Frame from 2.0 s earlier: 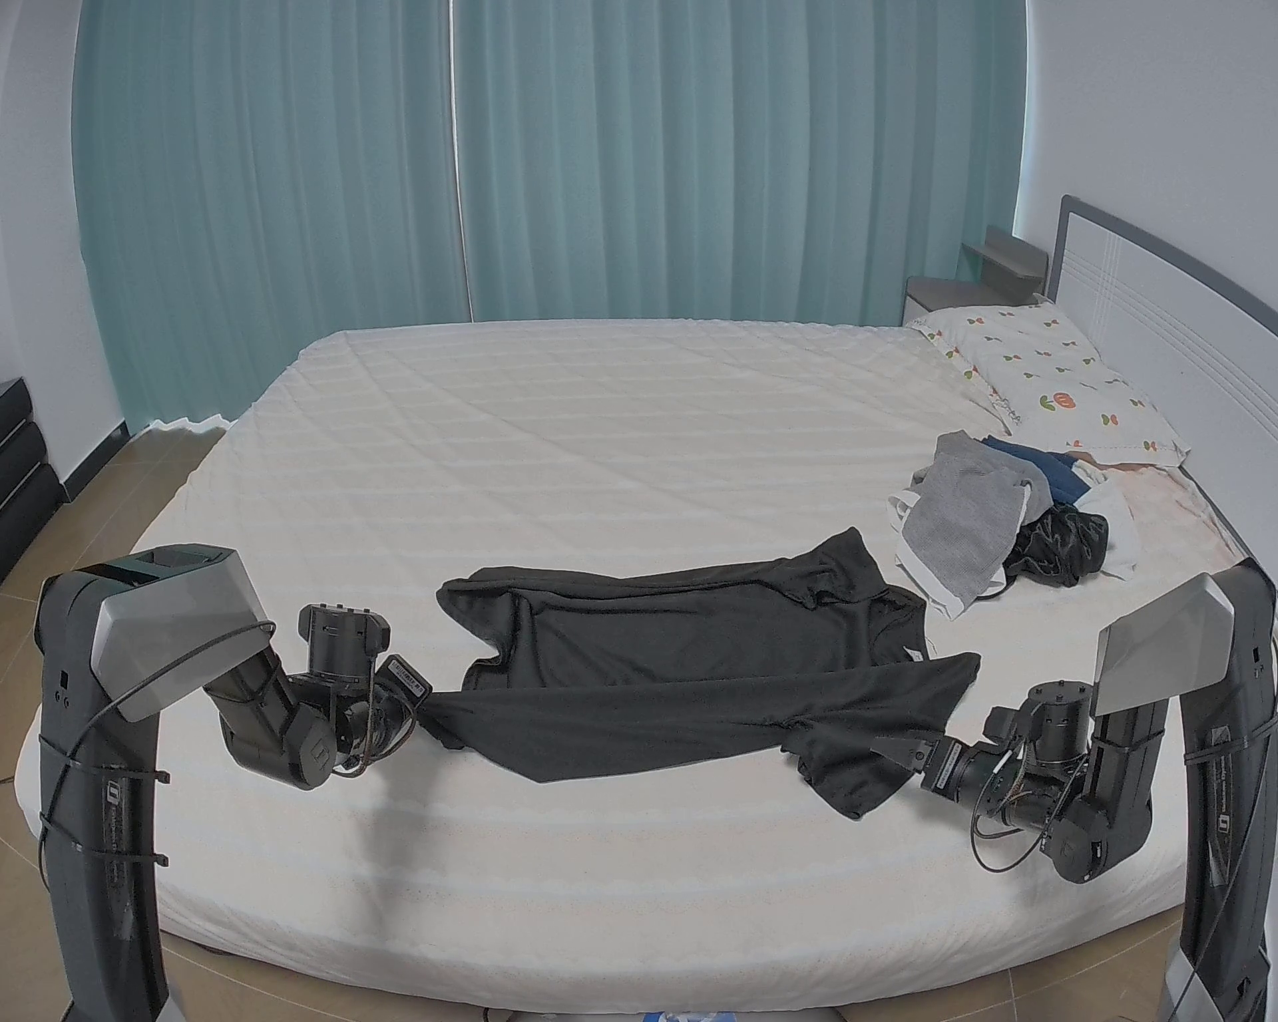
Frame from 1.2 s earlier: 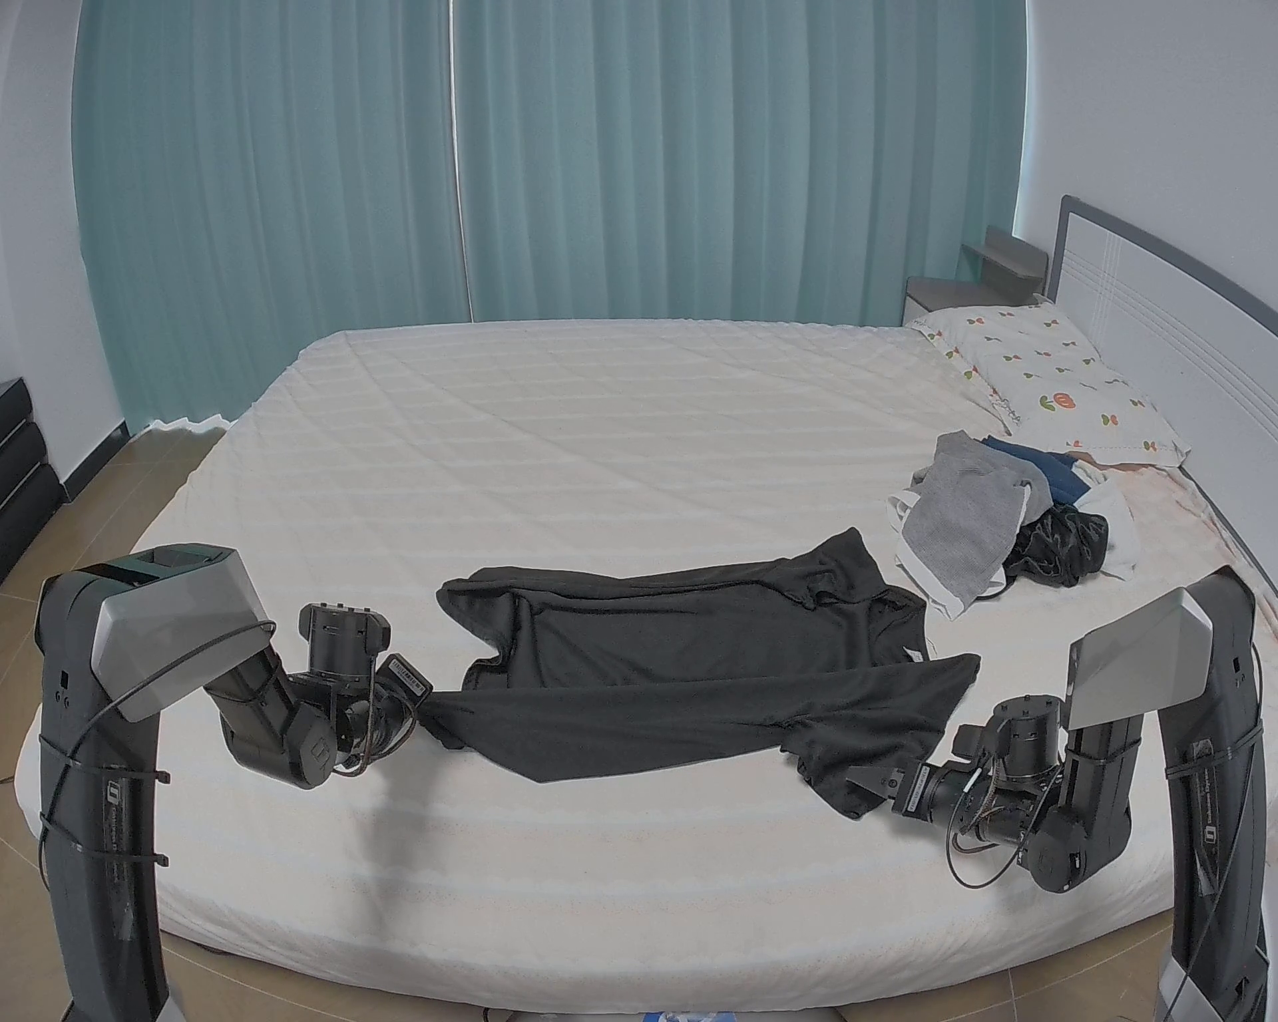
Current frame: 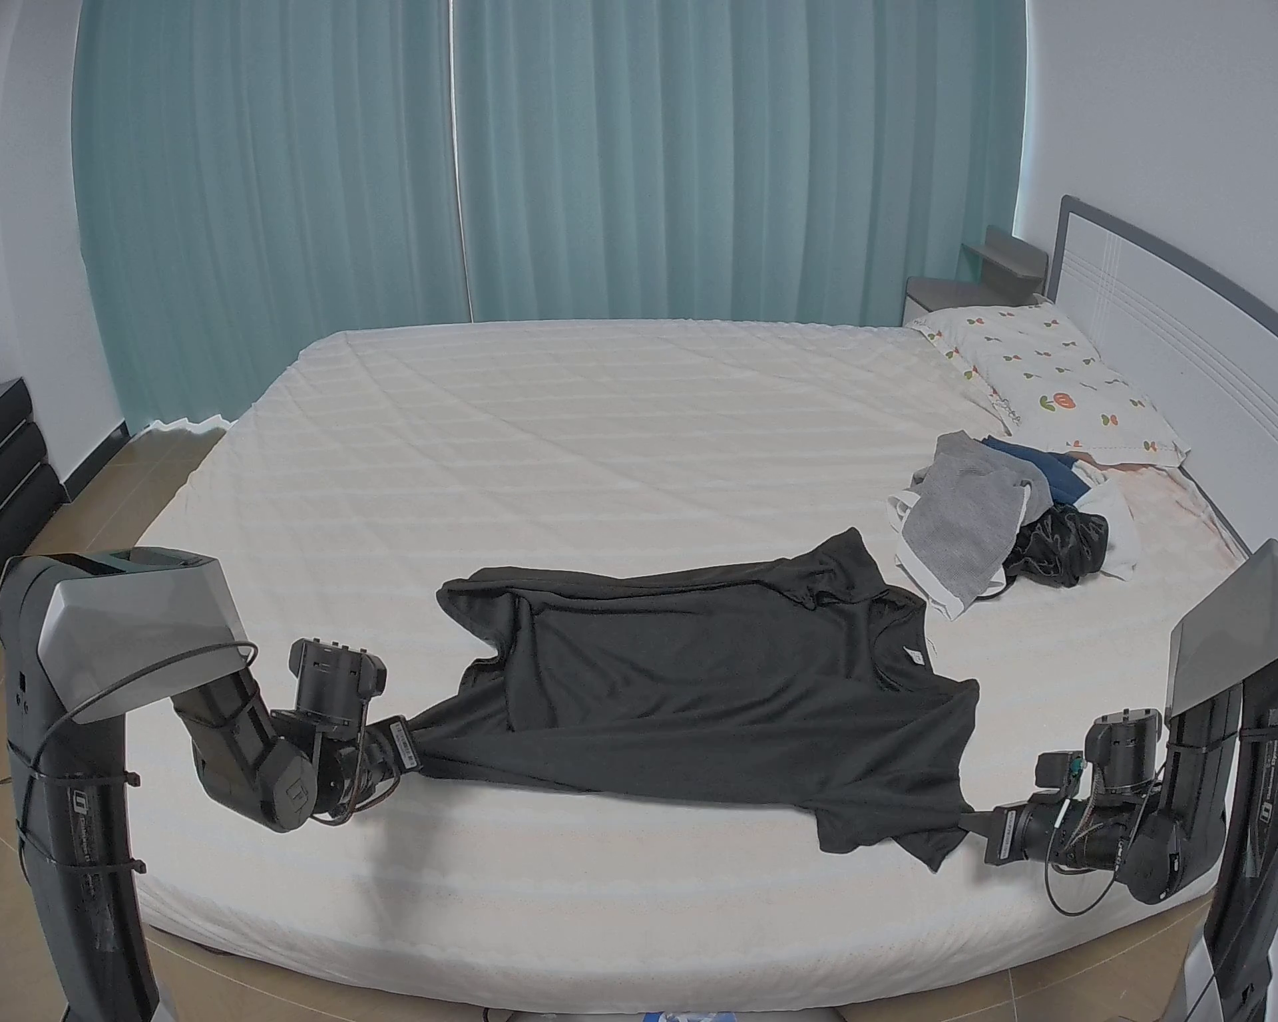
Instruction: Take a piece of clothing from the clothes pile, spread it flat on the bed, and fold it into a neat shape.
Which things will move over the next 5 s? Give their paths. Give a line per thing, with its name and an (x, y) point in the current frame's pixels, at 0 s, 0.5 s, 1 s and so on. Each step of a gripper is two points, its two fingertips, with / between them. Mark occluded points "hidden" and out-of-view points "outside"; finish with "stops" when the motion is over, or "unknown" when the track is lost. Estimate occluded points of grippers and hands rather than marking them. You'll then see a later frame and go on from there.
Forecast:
black T-shirt: (723, 693) (697, 731) (683, 762) (678, 775) stops
robot's left gripper: (382, 745)/(387, 743) (346, 829)/(351, 829) (314, 873)/(320, 874) (298, 892)/(342, 909) (311, 856)/(410, 868) (389, 804)/(470, 772) (398, 794)/(470, 749) (398, 797)/(468, 752) (397, 800)/(467, 755) (396, 805)/(466, 760) (399, 792)/(467, 747)
robot's right gripper: (964, 812)/(967, 811) (987, 863)/(990, 861) (1007, 905)/(1010, 903) (1004, 884)/(1007, 882) (976, 824)/(1039, 818) (946, 737)/(1003, 759) (964, 766)/(967, 767) (966, 764)/(992, 774) (940, 760)/(973, 770) (980, 771)/(983, 772) (960, 758)/(1005, 776)

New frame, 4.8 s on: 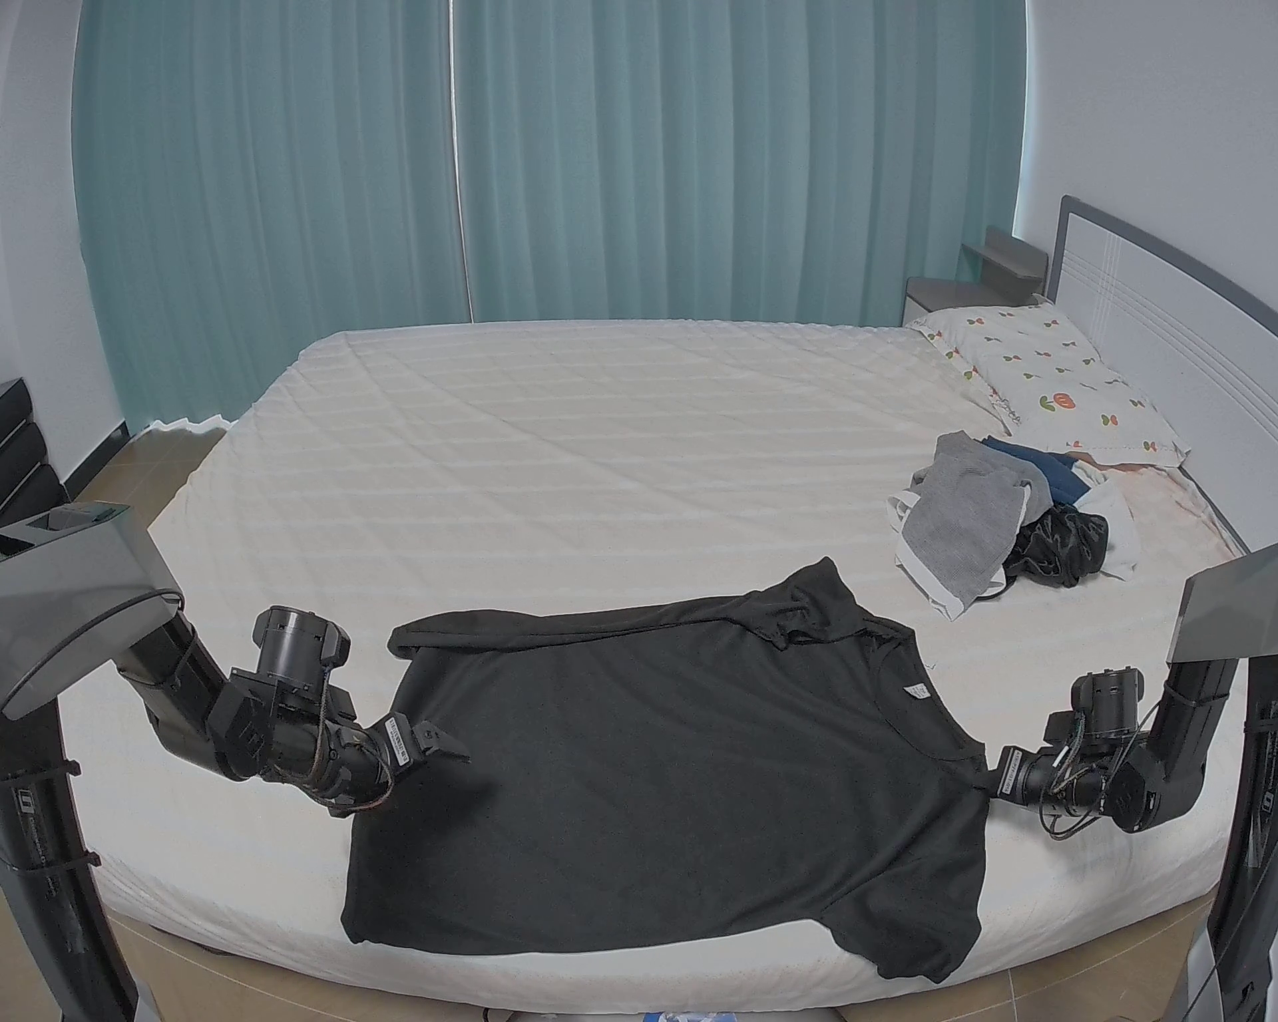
black T-shirt: (681, 782) (681, 782) (721, 741) (735, 733) (713, 731) (665, 726) (666, 704) (667, 689) stops
robot's left gripper: (397, 799)/(466, 755) (401, 794)/(469, 751) (398, 806)/(467, 765) (407, 815)/(479, 777) (422, 822)/(496, 783) (417, 809)/(491, 770) (410, 808)/(485, 770) (358, 804)/(442, 779) (350, 823)/(431, 804) (372, 822)/(421, 810) (385, 790)/(389, 789)
robot's right gripper: (981, 774)/(989, 777) (950, 762)/(1003, 781) (947, 773)/(1001, 792) (948, 768)/(1001, 787) (947, 763)/(1001, 782) (944, 765)/(998, 783) (942, 767)/(996, 785) (942, 767)/(996, 784) (942, 771)/(996, 787) (940, 772)/(994, 789) (909, 777)/(965, 790)

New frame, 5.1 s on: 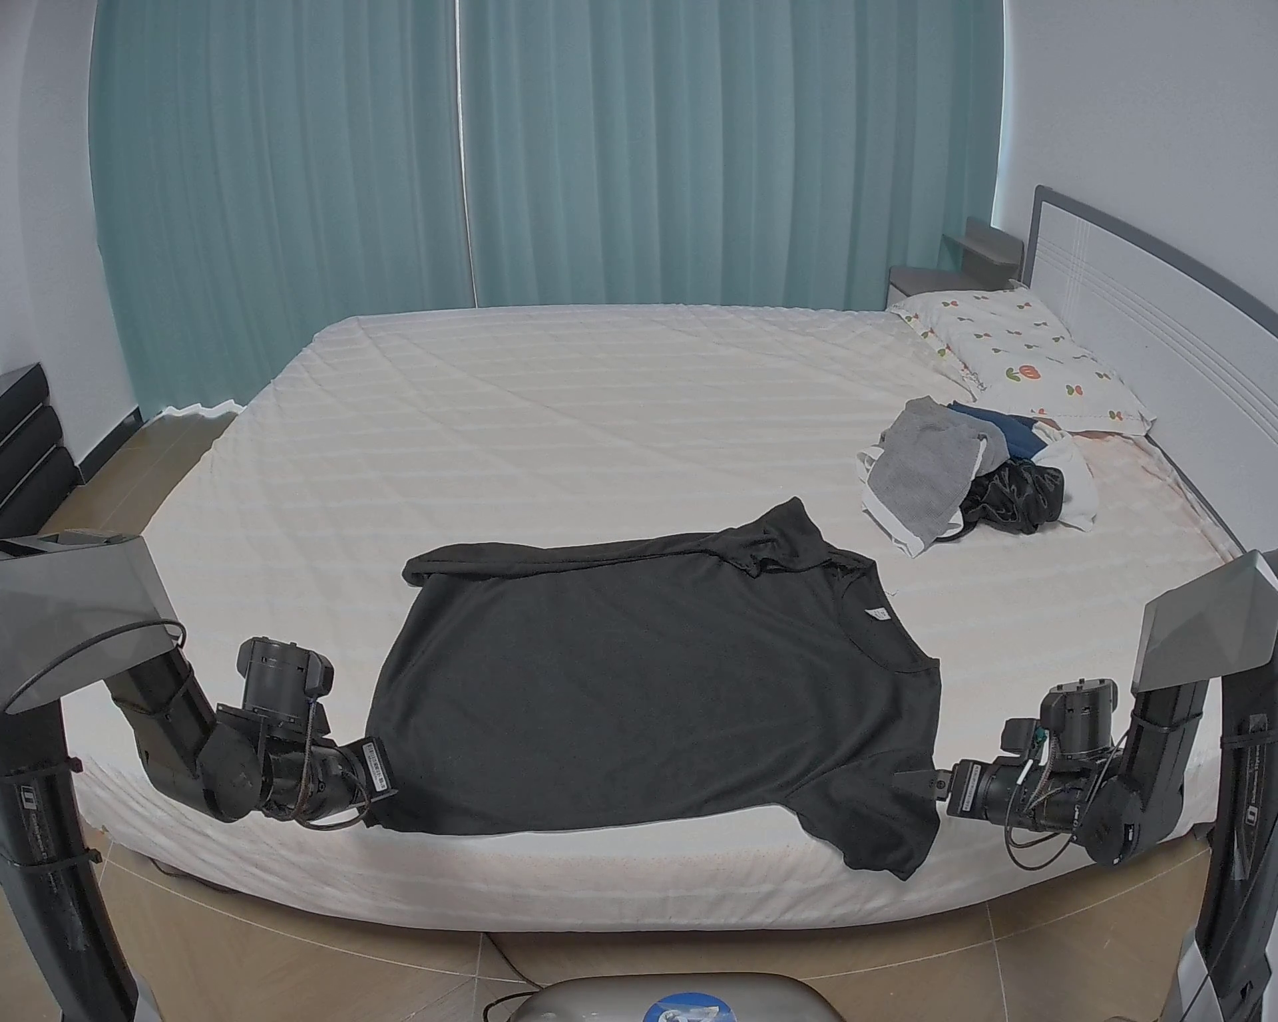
robot's left gripper: (382, 782)/(386, 781) (379, 762)/(383, 760) (385, 753)/(389, 751) (387, 761)/(391, 759) (387, 764)/(390, 762) (389, 773)/(393, 770) (369, 775)/(373, 773) (340, 793)/(345, 792) (353, 807)/(396, 794) (364, 806)/(434, 784) (387, 818)/(391, 817)
robot's right gripper: (900, 772)/(956, 783) (921, 716)/(924, 717) (916, 692)/(929, 696) (909, 702)/(962, 725) (881, 759)/(936, 769) (919, 793)/(922, 793) (932, 828)/(935, 827) (936, 872)/(939, 871) stops

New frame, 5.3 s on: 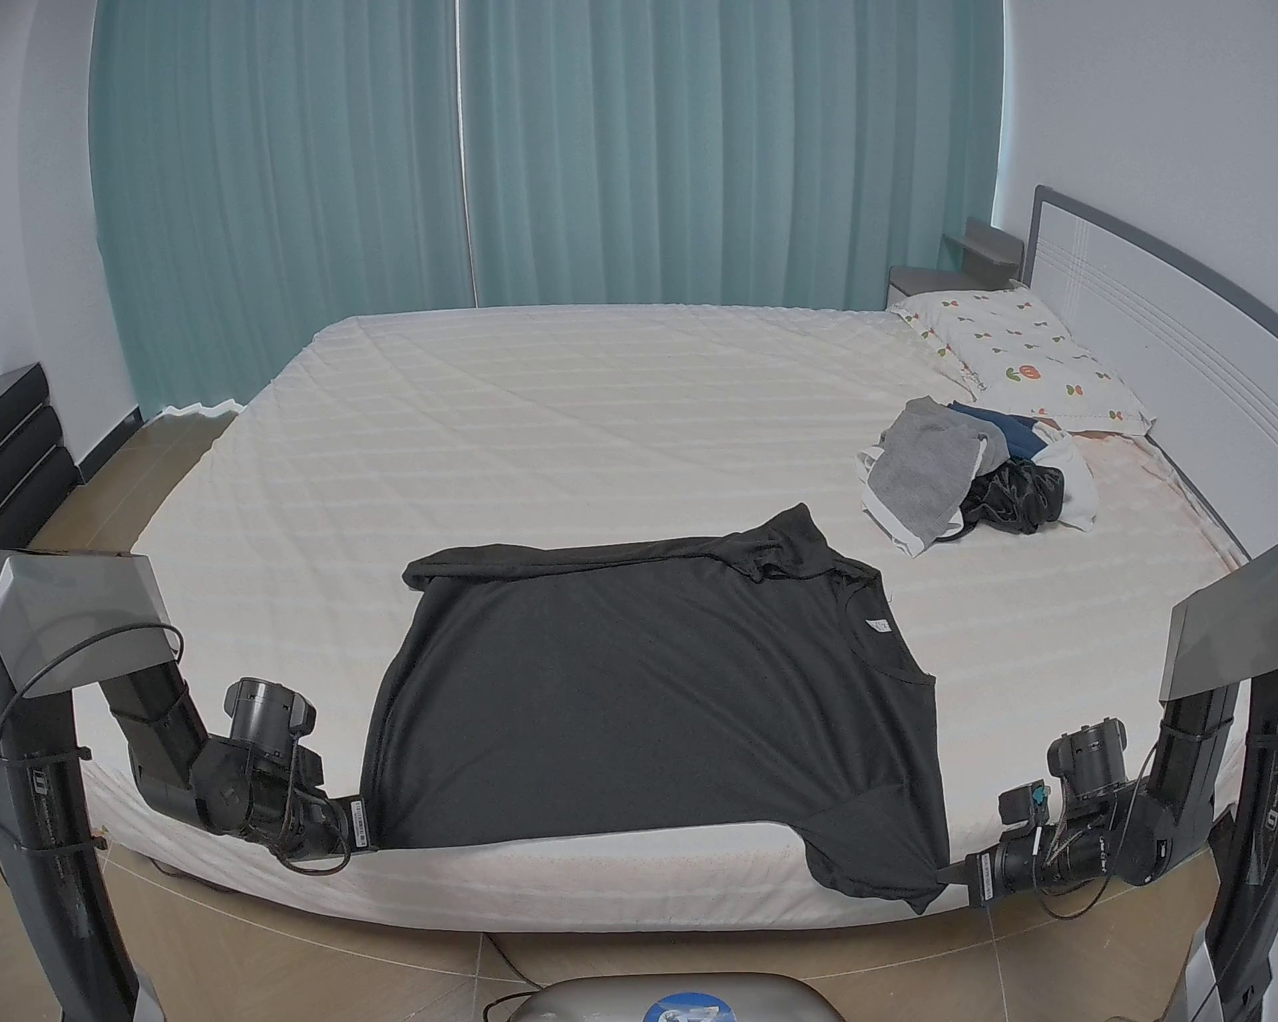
black T-shirt: (669, 703) (667, 717) (667, 717) (665, 733) (663, 749) (661, 776) (688, 782) (706, 805) (709, 814) stops
robot's left gripper: (369, 839)/(374, 838) (338, 840)/(343, 840) (315, 841)/(398, 841) (338, 783)/(410, 751) (351, 753)/(412, 702) (357, 751)/(416, 699) (357, 751)/(416, 699) (358, 744)/(415, 688) (366, 695)/(419, 634) (406, 670)/(464, 619) (409, 684)/(467, 635)
robot's right gripper: (941, 869)/(944, 868) (941, 895)/(944, 893) (912, 873)/(976, 847) (916, 764)/(973, 779) (925, 715)/(973, 748) (922, 718)/(970, 750) stops

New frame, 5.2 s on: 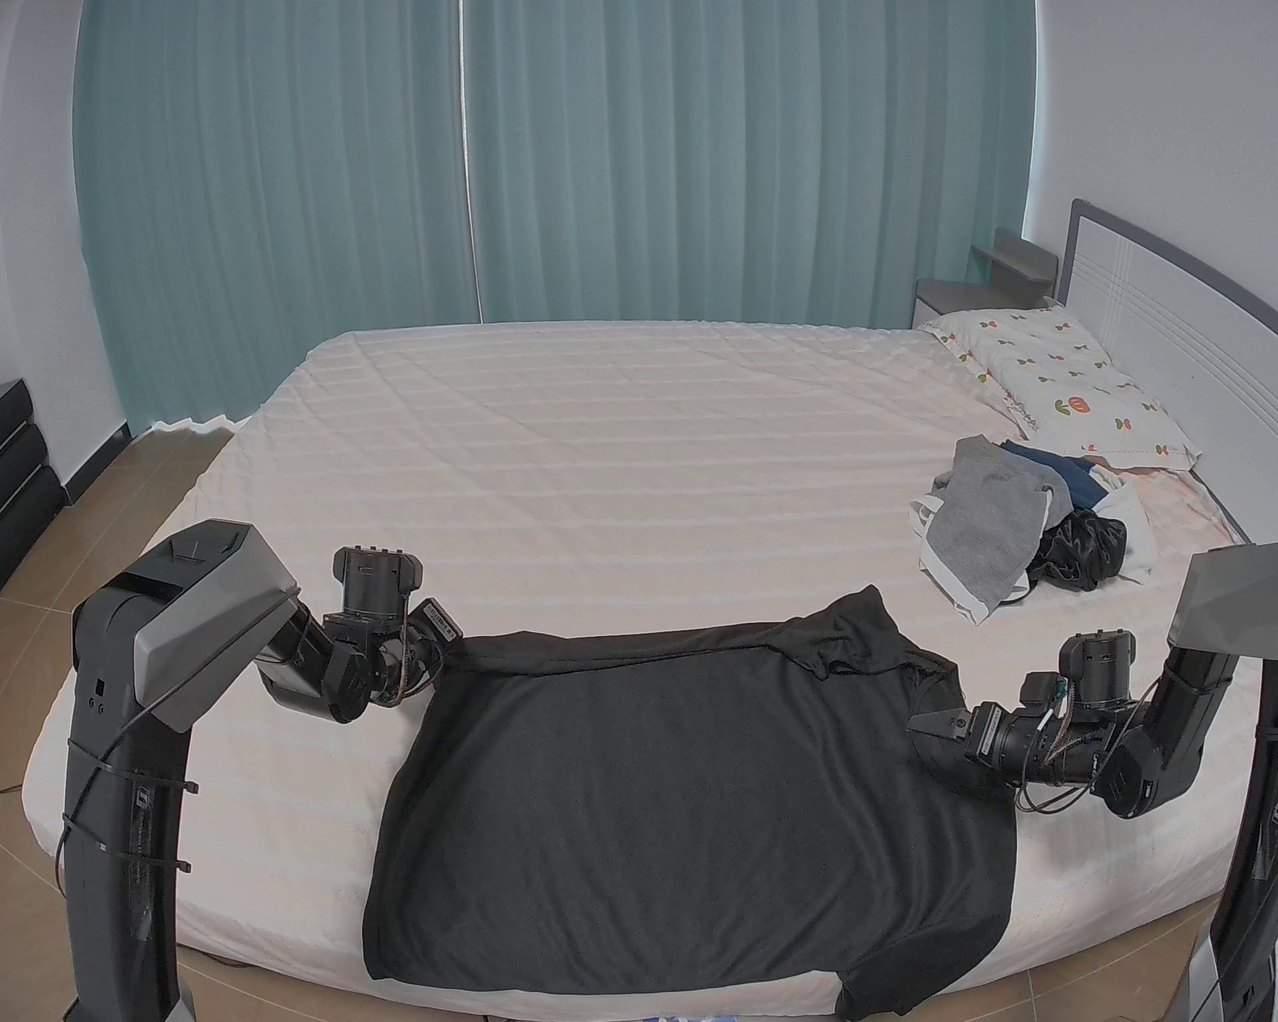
robot's left gripper: (423, 652)/(450, 626) (423, 621)/(425, 617) (415, 622)/(417, 619) (415, 633)/(418, 630) (417, 639)/(419, 636) (417, 642)/(420, 639) (417, 645)/(420, 642) stops
robot's right gripper: (914, 718)/(962, 748) (903, 681)/(953, 711) (872, 643)/(928, 674) (842, 642)/(898, 680) (822, 625)/(877, 667) (822, 534)/(867, 583) (841, 506)/(880, 555) (810, 587)/(860, 631) (786, 591)/(843, 630) (792, 603)/(851, 639) (767, 555)/(821, 595)

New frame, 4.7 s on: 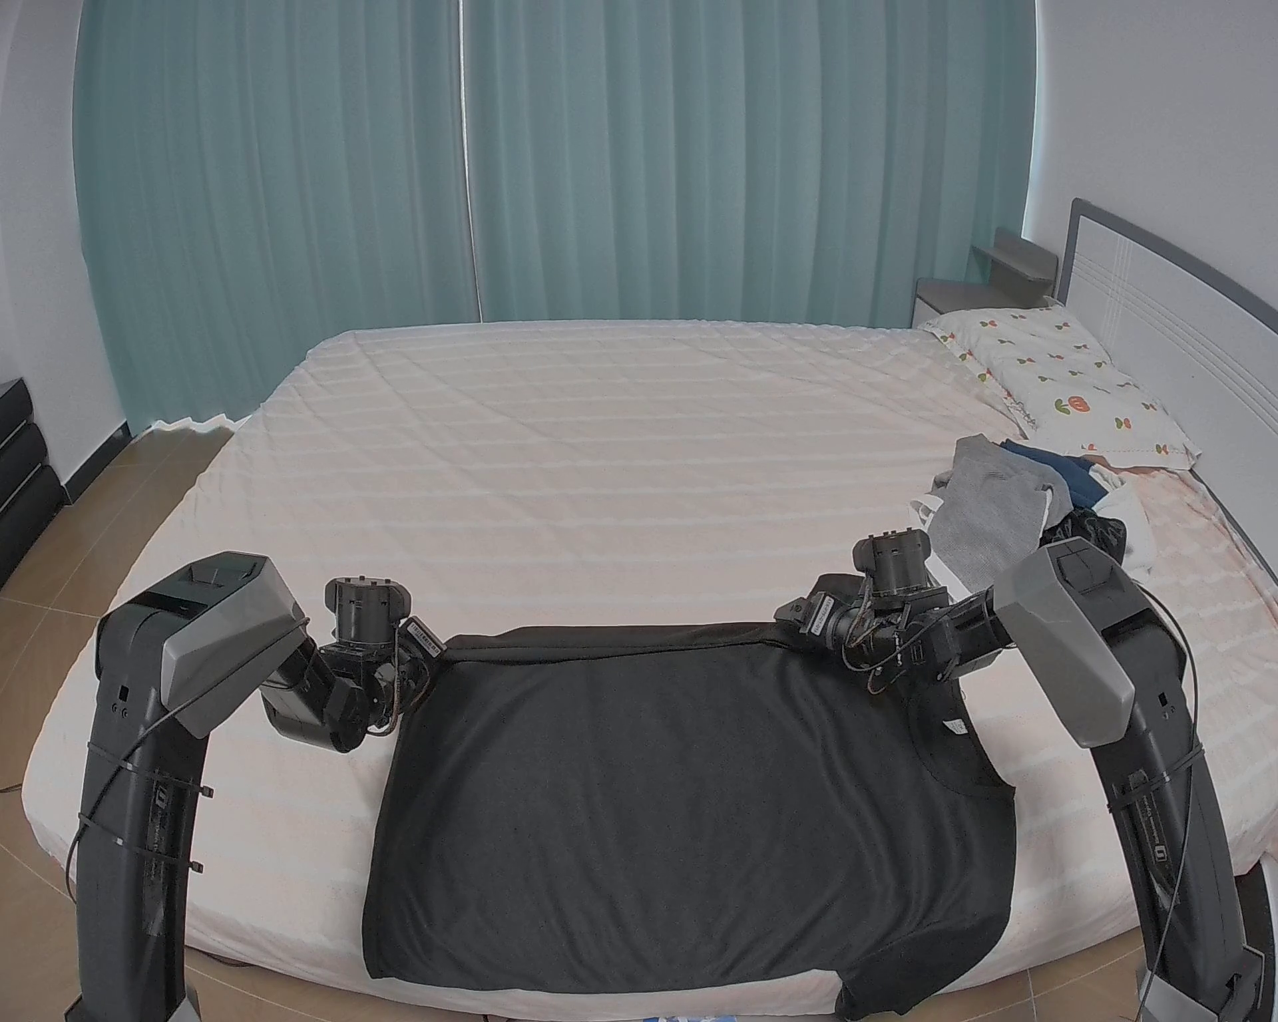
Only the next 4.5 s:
robot's left gripper: (417, 652)/(420, 649) (419, 653)/(422, 650) (416, 652)/(419, 649) (416, 653)/(419, 650) (416, 654)/(419, 651) (416, 650)/(419, 647) (409, 621)/(412, 618) (413, 616)/(416, 614) (409, 632)/(412, 629) (385, 650)/(437, 603)
robot's right gripper: (781, 610)/(840, 645) (767, 503)/(815, 547) (769, 509)/(815, 548) (834, 541)/(887, 572) (836, 570)/(889, 597) (875, 564)/(878, 566) (895, 547)/(897, 549) (906, 546)/(909, 548) (895, 574)/(899, 576) (883, 541)/(933, 571)

